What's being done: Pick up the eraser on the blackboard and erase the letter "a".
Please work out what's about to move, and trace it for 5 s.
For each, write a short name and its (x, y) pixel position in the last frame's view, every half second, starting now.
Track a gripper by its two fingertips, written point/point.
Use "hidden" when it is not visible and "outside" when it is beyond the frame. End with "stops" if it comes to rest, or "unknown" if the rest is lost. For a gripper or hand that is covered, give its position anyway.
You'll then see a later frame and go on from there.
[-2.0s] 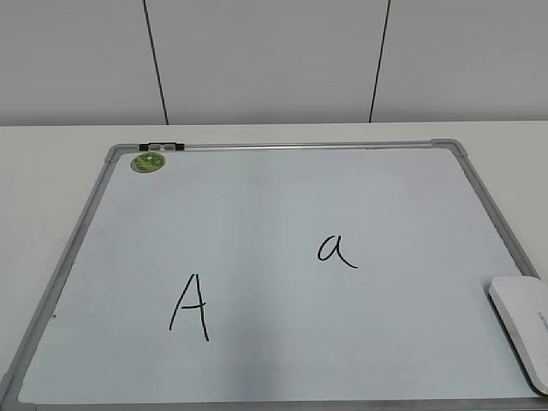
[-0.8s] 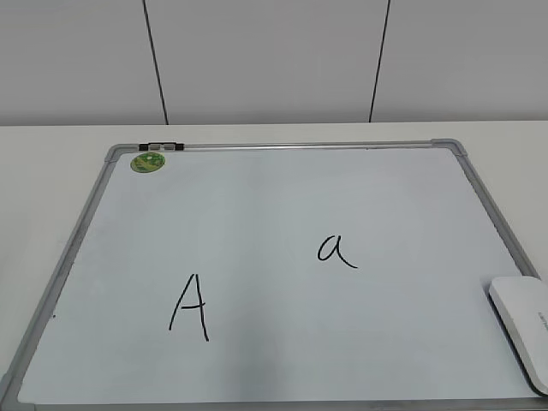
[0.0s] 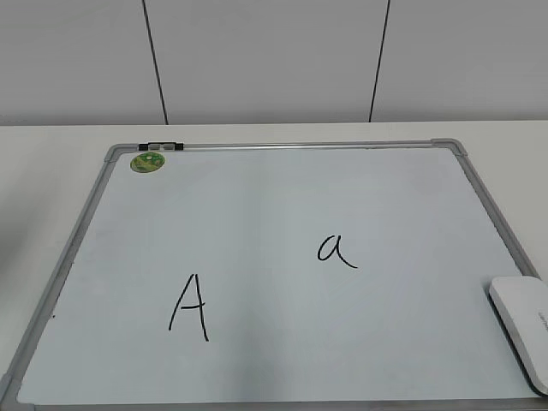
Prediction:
robot's left gripper: outside (3, 177)/(26, 175) (76, 196)/(95, 196) (89, 201)/(107, 201) (87, 218)/(105, 218) (86, 221)/(103, 221) (95, 222)/(97, 222) stops
robot's right gripper: outside outside outside outside outside outside outside outside outside outside (535, 321)/outside

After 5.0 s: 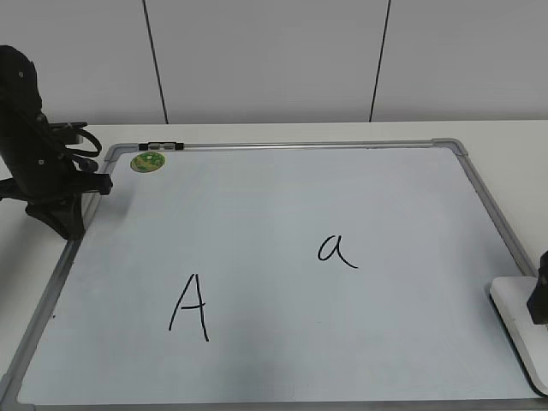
white board eraser: (533, 334) (533, 334) (533, 334) (533, 334) (533, 334) (526, 331) (497, 311) (438, 263) (395, 239) (365, 248) (334, 261)
robot's right gripper: (538, 320)/outside (512, 320)/outside (514, 330)/outside (512, 337)/outside (512, 336)/outside (513, 336)/outside (476, 301)/(523, 304) (402, 252)/(443, 247) (369, 232)/(406, 229) (347, 246)/(383, 241) (297, 273)/(333, 260)

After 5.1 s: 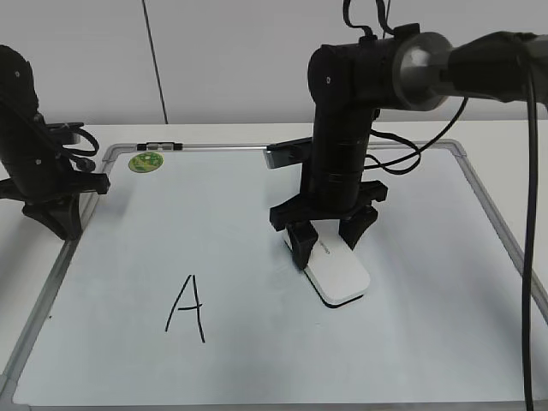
white board eraser: (326, 265) (343, 249) (343, 248) (338, 248) (322, 204) (311, 161) (456, 128) (535, 186) (500, 186) (492, 200) (490, 215)
robot's right gripper: (297, 270)/(332, 258) (316, 251)/(353, 248) (361, 228)/(398, 229) (310, 249)/(347, 245) (256, 279)/(294, 271) (276, 159)/(318, 148) (424, 123)/(474, 112) (514, 177)/outside (474, 176)/(516, 178) (467, 206)/(506, 208) (467, 208)/(506, 210)

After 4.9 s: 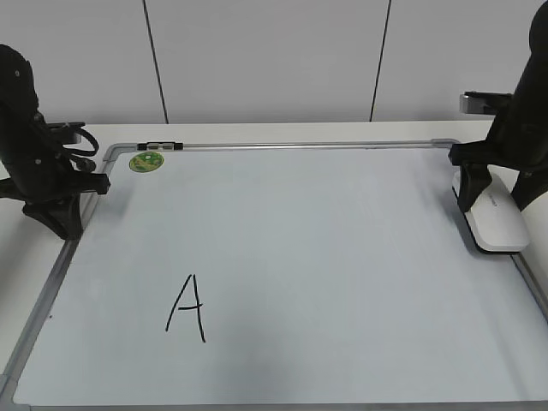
white board eraser: (491, 212) (489, 220) (488, 225) stops
robot's left gripper: (95, 221)/(100, 221) (95, 221)/(100, 221) (95, 221)/(100, 221) (95, 221)/(100, 221) (63, 188)/(98, 191) (39, 162)/(85, 165) outside/(41, 144) outside/(15, 161) outside outside outside
robot's right gripper: (467, 208)/(507, 210) (464, 221)/(503, 223) (465, 223)/(504, 225) (460, 211)/(508, 212) (468, 175)/(518, 176) (482, 128)/(530, 131) (515, 164)/outside outside outside outside outside

